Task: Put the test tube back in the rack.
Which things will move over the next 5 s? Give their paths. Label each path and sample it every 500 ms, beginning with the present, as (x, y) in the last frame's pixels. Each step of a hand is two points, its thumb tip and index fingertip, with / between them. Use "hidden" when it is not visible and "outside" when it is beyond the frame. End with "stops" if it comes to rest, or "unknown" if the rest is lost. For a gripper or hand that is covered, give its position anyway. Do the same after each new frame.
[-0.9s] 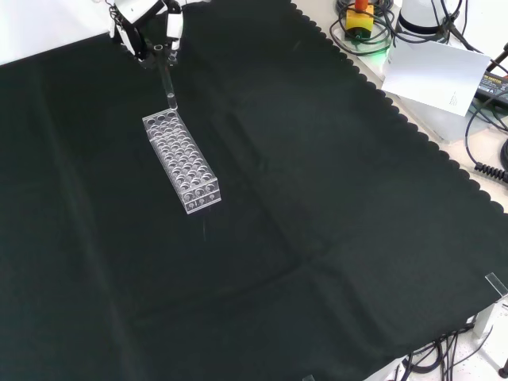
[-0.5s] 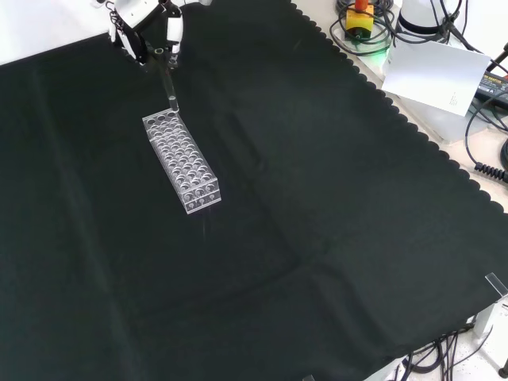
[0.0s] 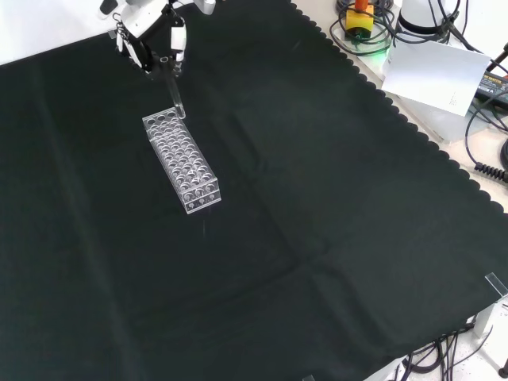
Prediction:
clear test tube: (174, 89) (176, 95) (178, 101) (178, 105) (175, 106) (173, 107) (173, 114) (178, 121) (183, 126) (186, 130) (189, 132)
white and black robot hand: (177, 73)/(157, 76) (179, 79)/(160, 83) (180, 86)/(161, 89) (180, 90)/(160, 94) (177, 92)/(157, 95) (175, 93)/(155, 97) (175, 100)/(156, 104) (181, 107)/(163, 110) (187, 112)/(169, 117) (191, 117)/(173, 121) (194, 118)/(176, 123)

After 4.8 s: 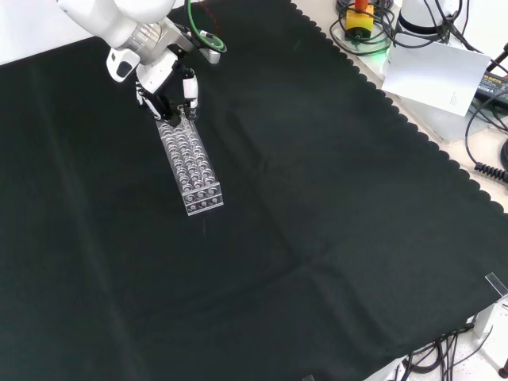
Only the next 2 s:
white and black robot hand: (192, 117)/(175, 122) (197, 119)/(179, 124) (200, 122)/(177, 128) (201, 124)/(164, 136) (194, 112)/(144, 122)

